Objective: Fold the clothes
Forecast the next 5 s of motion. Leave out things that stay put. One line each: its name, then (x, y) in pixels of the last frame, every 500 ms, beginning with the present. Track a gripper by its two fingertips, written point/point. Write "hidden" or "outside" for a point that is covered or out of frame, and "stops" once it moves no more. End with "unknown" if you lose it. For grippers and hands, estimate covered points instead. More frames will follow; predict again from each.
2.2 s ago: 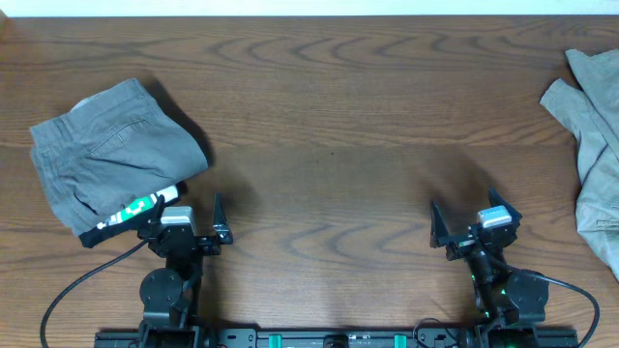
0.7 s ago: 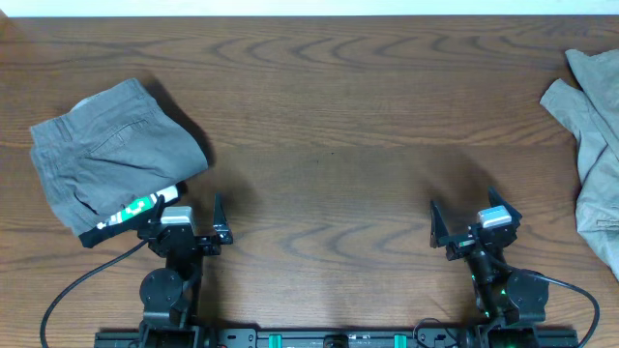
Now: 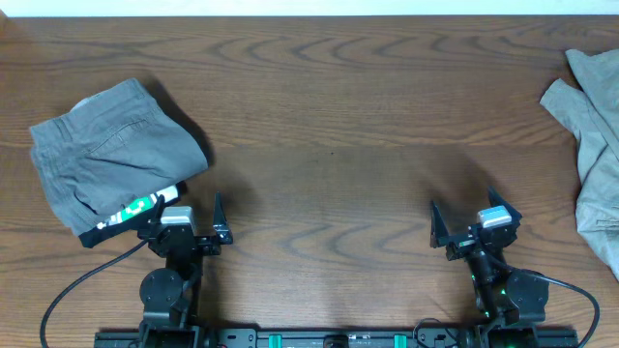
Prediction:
khaki shorts: (605, 150) (605, 150) (605, 150) (605, 150) (605, 150) (605, 150) (605, 150) (605, 150) (583, 151) (528, 153) (484, 155)
robot's left gripper: (166, 196)/(218, 195) (166, 196)/(218, 195) (178, 201)/(228, 203) (185, 192)/(236, 196) (198, 196)/(246, 199) (198, 197)/(246, 199) (198, 197)/(246, 199) (198, 197)/(246, 199) (198, 193)/(246, 196) (198, 185)/(246, 188) (203, 173)/(251, 178)
robot's right gripper: (433, 201)/(485, 188) (432, 201)/(484, 188) (435, 205)/(486, 196) (461, 198)/(517, 200) (504, 179)/(558, 201) (608, 224)/outside outside outside (593, 221)/(593, 221) (432, 141)/(435, 141) (468, 140)/(496, 143)

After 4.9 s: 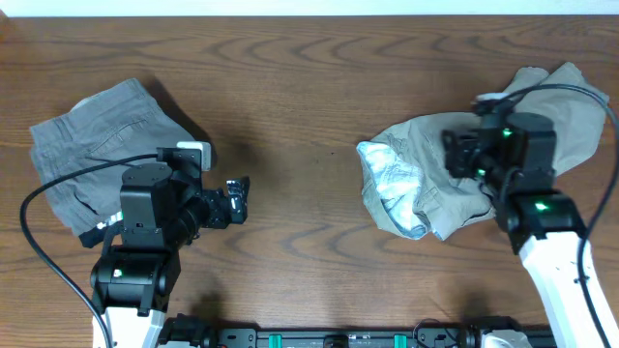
khaki shorts: (484, 155) (484, 155) (484, 155) (484, 155) (484, 155) (484, 155) (482, 158) (422, 181) (422, 181) (422, 181) (415, 174)
robot's left gripper: (201, 175)/(249, 179) (274, 164)/(316, 184) (347, 181)/(384, 200) (348, 192)/(381, 199) (364, 187)/(394, 193) (368, 192)/(395, 198) (359, 212)/(360, 212) (272, 183)/(312, 186) (330, 235)/(356, 244) (351, 247)/(378, 255) (379, 236)/(380, 236)
robot's right gripper: (450, 134)/(475, 134) (511, 169)/(556, 189) (537, 180)/(581, 207) (534, 179)/(578, 207) (532, 178)/(576, 206) (531, 177)/(575, 204) (532, 179)/(572, 203) (533, 179)/(570, 202) (528, 180)/(567, 204) stops

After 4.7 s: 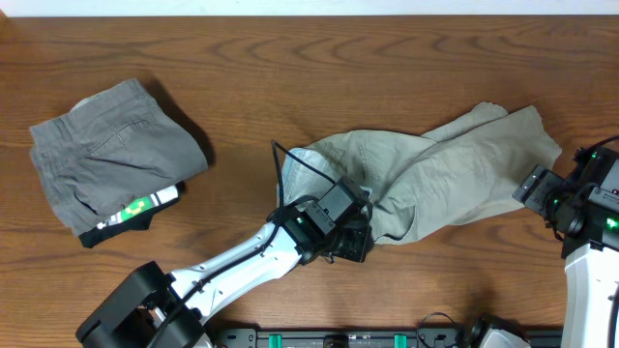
khaki shorts: (422, 181) (411, 169) (365, 164) (356, 162) stops
robot's left gripper: (365, 243)/(373, 246) (348, 126)/(351, 127) (252, 164)/(296, 162) (251, 177)/(295, 174) stops
robot's right gripper: (527, 179)/(566, 204) (527, 180)/(566, 204) (526, 181)/(565, 205) (504, 184)/(539, 204) (464, 186)/(481, 195) (468, 148)/(469, 148) (477, 179)/(494, 185) (461, 188)/(461, 188) (466, 145)/(474, 146) (427, 171)/(454, 170) (430, 172)/(430, 172)

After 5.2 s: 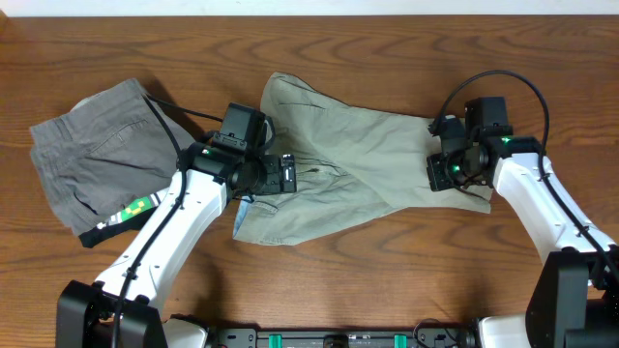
khaki shorts: (356, 162) (365, 153) (380, 144) (380, 144) (380, 144) (385, 143) (386, 142) (382, 142) (379, 141) (361, 141) (355, 141)
robot's left gripper: (251, 180)/(295, 178) (250, 181)/(295, 178) (250, 182)/(294, 179) (280, 160)/(319, 167) (311, 154)/(340, 165) (331, 151)/(357, 166) (341, 144)/(363, 158) (337, 155)/(356, 164) (340, 158)/(341, 159) (267, 133)/(268, 133) (247, 143)/(270, 143)
robot's right gripper: (429, 173)/(429, 173) (490, 42)/(517, 44) (476, 143)/(508, 145) (482, 157)/(514, 161) (478, 158)/(510, 162) (476, 158)/(507, 162) (476, 158)/(507, 162) (476, 158)/(507, 162) (475, 158)/(507, 163) (470, 162)/(501, 166) (460, 178)/(490, 181)

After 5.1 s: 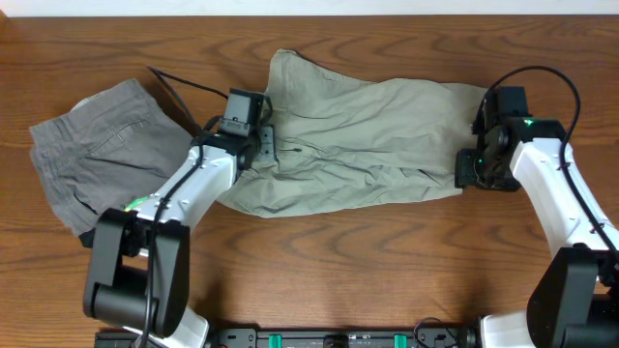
khaki shorts: (355, 141) (355, 141) (355, 141) (355, 141) (359, 140) (367, 138) (376, 135) (376, 135) (376, 135) (378, 137) (383, 147)
robot's left gripper: (241, 137)/(267, 137) (244, 152)/(265, 153) (275, 175)/(293, 177) (276, 178)/(293, 181) (276, 179)/(293, 182) (277, 180)/(295, 183) (277, 182)/(294, 185) (277, 182)/(294, 185) (277, 182)/(294, 185) (277, 182)/(294, 185) (284, 188)/(301, 190)
robot's right gripper: (460, 180)/(489, 182) (483, 168)/(514, 178) (468, 169)/(499, 179) (462, 160)/(493, 169) (472, 153)/(472, 153) (485, 58)/(520, 65) (459, 152)/(497, 162) (445, 197)/(477, 204) (437, 185)/(462, 190) (442, 197)/(442, 197) (511, 214)/(511, 215)

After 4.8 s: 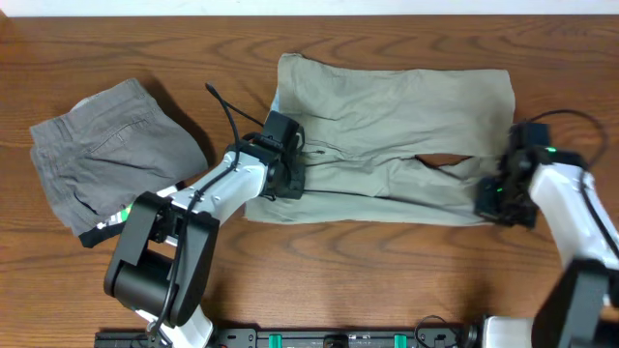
khaki shorts: (382, 143) (385, 154) (385, 168) (385, 176) (385, 176) (386, 179) stops
robot's left gripper: (281, 185)/(298, 187) (283, 196)/(306, 199) (276, 200)/(305, 203) (273, 186)/(302, 190) (274, 206)/(301, 208) (281, 225)/(303, 224) (283, 235)/(298, 233) (252, 140)/(286, 135) (271, 115)/(296, 109) (281, 126)/(304, 120) (281, 128)/(304, 121)
robot's right gripper: (492, 218)/(492, 218) (513, 230)/(513, 230) (527, 239)/(536, 243) (504, 197)/(509, 198) (481, 209)/(484, 210) (490, 215)/(490, 215) (517, 227)/(517, 227) (517, 153)/(544, 165) (511, 158)/(537, 168) (509, 130)/(541, 141) (492, 132)/(520, 143)

